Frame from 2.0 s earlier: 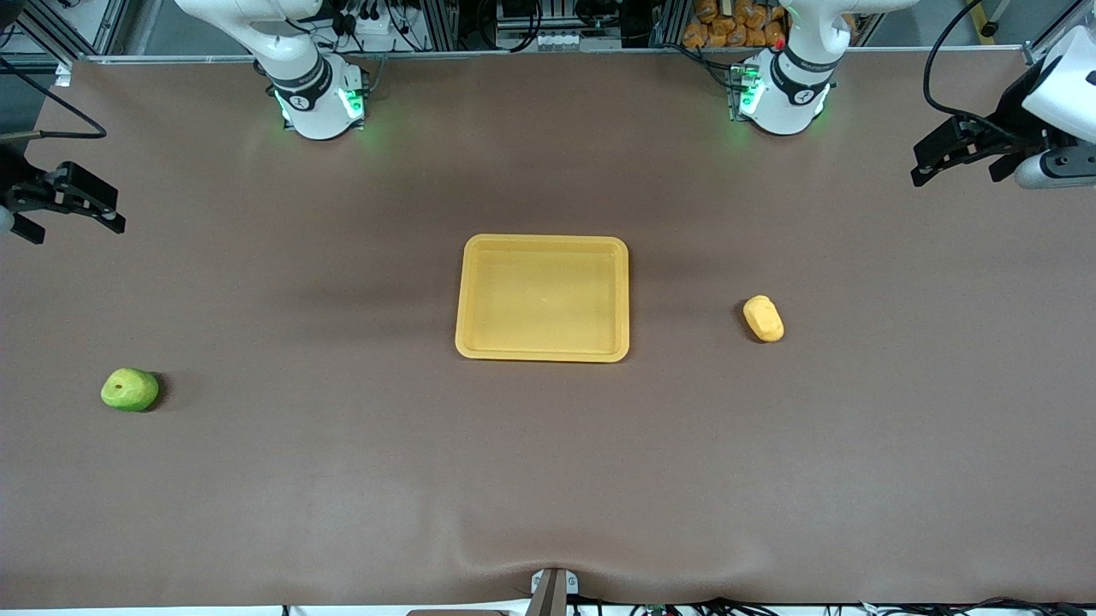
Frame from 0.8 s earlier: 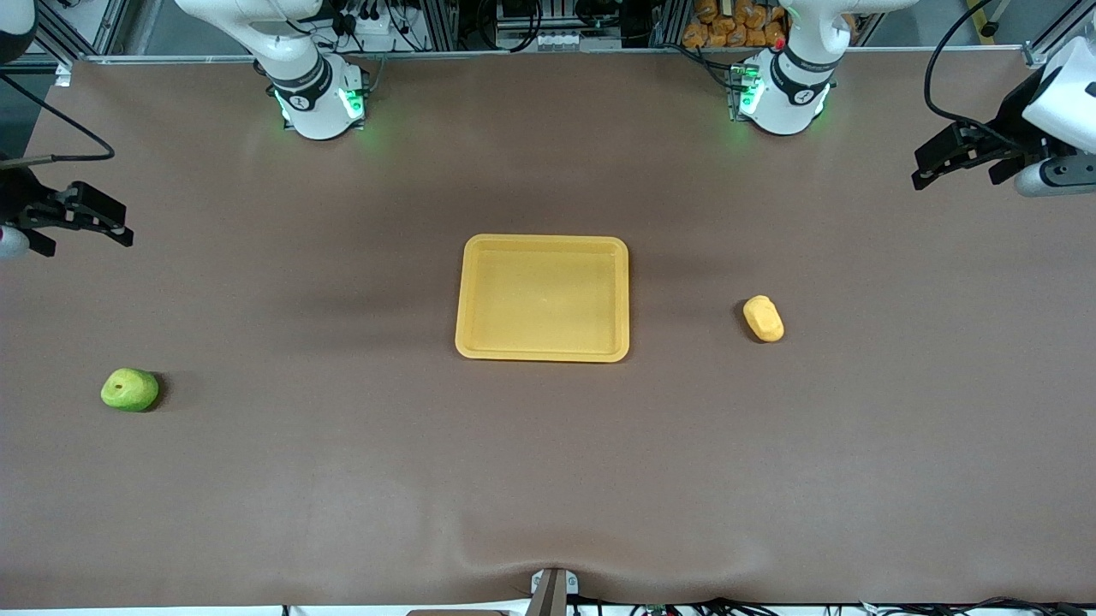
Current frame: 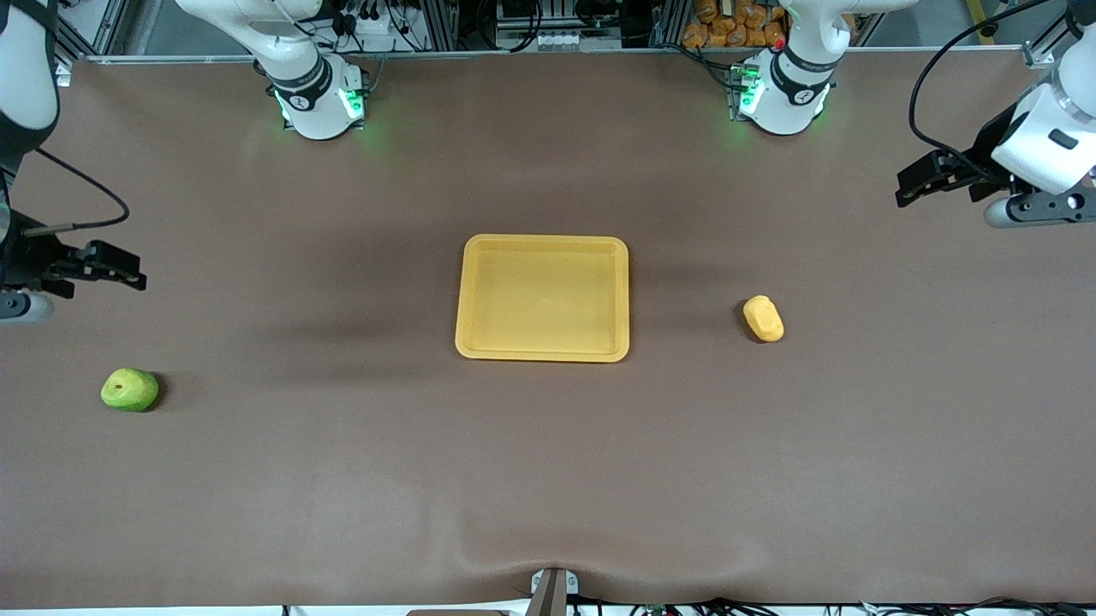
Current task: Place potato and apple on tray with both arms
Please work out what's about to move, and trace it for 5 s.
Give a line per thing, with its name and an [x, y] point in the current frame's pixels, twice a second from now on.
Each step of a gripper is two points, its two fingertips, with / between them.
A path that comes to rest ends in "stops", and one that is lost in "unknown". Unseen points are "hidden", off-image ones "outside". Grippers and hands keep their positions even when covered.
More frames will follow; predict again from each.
robot's left gripper: [905, 204]/[973, 197] [884, 231]/[947, 225] [852, 262]/[911, 257] [816, 290]/[868, 284] [785, 312]/[831, 298] [765, 327]/[805, 307] [756, 325]/[794, 306] [754, 326]/[789, 306] [753, 326]/[785, 308] [753, 324]/[781, 307] [757, 322]/[776, 311]
robot's right gripper: [76, 291]/[142, 283] [72, 307]/[134, 304] [76, 320]/[135, 318] [96, 332]/[151, 331] [104, 340]/[156, 342] [98, 352]/[147, 357] [94, 362]/[140, 369] [88, 370]/[133, 377] [103, 374]/[145, 381] stops

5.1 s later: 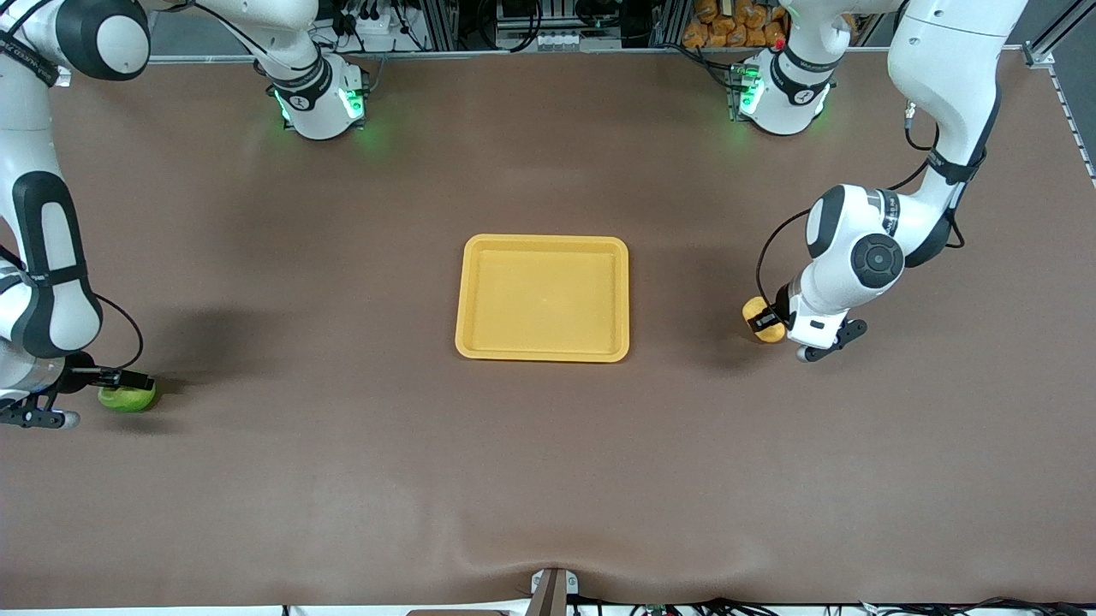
green apple: [127, 392] [125, 392] [130, 384] [140, 369] [154, 353] [177, 338] [218, 325] [265, 319] [336, 314] [402, 312] [451, 310]
yellow potato: [764, 318] [743, 317] [691, 308] hidden hidden hidden hidden hidden [605, 301] stops
robot's left gripper: [756, 323]/[775, 312] [736, 321]/[758, 311] [689, 308]/[713, 302] [640, 302]/[666, 300] [605, 300]/[630, 300] [594, 299]/[619, 299] [591, 301]/[619, 300] [585, 306]/[631, 304] [657, 320]/[711, 310] [765, 312]/[825, 300] [866, 288]/[935, 280]
robot's right gripper: [107, 380]/[147, 384] [109, 381]/[145, 385] [112, 371]/[147, 376] [120, 362]/[154, 367] [140, 338]/[177, 344] [153, 325]/[194, 333] [199, 313]/[243, 317] [236, 306]/[282, 309] [316, 300]/[361, 305] [377, 301]/[422, 304] [429, 300]/[471, 303]

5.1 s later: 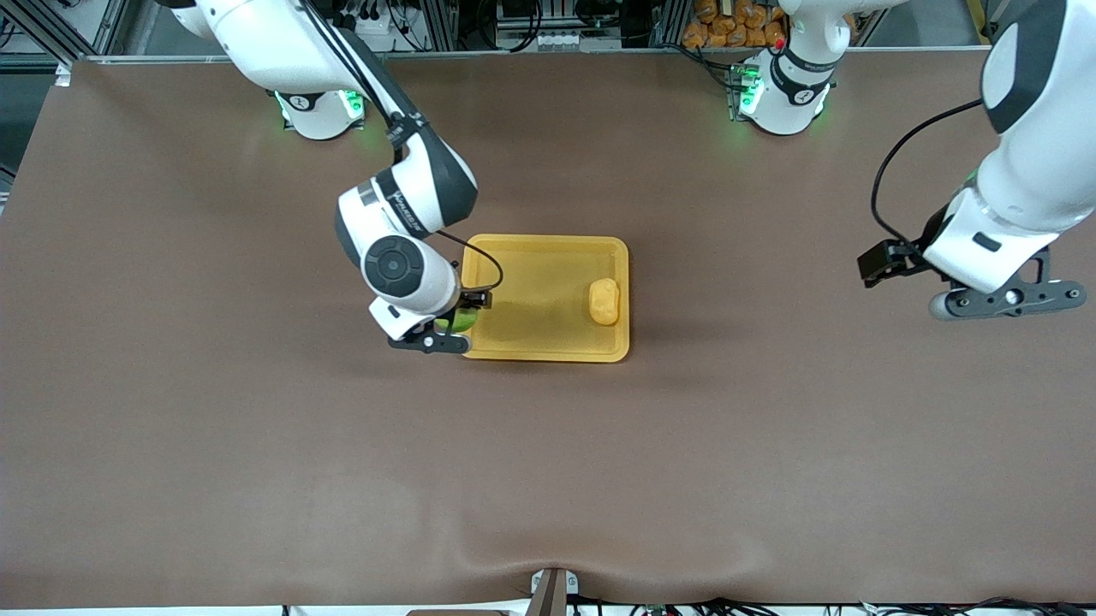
green apple: [457, 310] [483, 304] [494, 301] stops
robot's left gripper: [874, 284]/[944, 276] [907, 266]/[984, 262] [928, 216]/[1004, 212] [917, 181]/[992, 178] stops
robot's right gripper: [434, 299]/[476, 302] [459, 287]/[500, 289] [471, 283]/[511, 285] [475, 285]/[513, 287] [472, 290]/[514, 294] [455, 290]/[500, 296] [429, 294]/[479, 302] [376, 307]/[429, 320] [284, 315]/[335, 338] [193, 311]/[250, 327] [122, 296]/[188, 303]

